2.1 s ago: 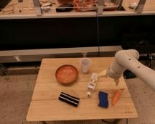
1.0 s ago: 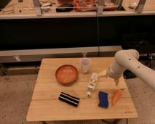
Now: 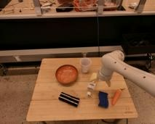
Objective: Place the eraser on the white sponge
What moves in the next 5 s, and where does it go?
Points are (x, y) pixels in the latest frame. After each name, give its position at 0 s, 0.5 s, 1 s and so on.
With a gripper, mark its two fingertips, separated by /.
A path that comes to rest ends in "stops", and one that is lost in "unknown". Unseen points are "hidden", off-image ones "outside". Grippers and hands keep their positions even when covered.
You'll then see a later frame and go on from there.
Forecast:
robot's right gripper: (106, 87)/(90, 84) (101, 88)/(84, 87) (95, 90)/(78, 92) (91, 91)/(75, 96) (87, 93)/(71, 100) (84, 95)/(69, 103) (81, 96)/(67, 105) stops

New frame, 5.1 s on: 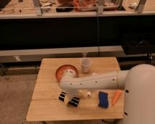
black eraser with white stripes: (69, 99) (69, 99) (70, 99) (70, 99) (71, 98) (73, 97) (74, 96) (77, 95) (81, 94) (85, 93) (89, 93)
robot's right gripper: (80, 96)/(67, 106) (81, 96)/(67, 106) (81, 96)/(68, 107) (80, 97)/(68, 106) (77, 100)/(72, 104) (75, 101)/(74, 102) (76, 98)/(75, 100) (79, 97)/(78, 99) (83, 97)/(82, 98) (87, 97)/(86, 98) (91, 97)/(89, 98)

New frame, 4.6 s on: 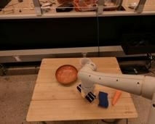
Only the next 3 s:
black eraser with white stripes: (86, 93) (90, 93) (93, 94) (95, 94) (97, 95) (98, 95) (98, 95)
white plastic bottle: hidden (90, 84) (91, 83) (93, 82) (94, 82) stops
robot's right gripper: (88, 97)/(86, 98) (92, 97)/(90, 98) (95, 97)/(93, 98) (97, 98)/(95, 98) (99, 98)/(97, 99) (101, 98)/(96, 100) (106, 96)/(92, 101)

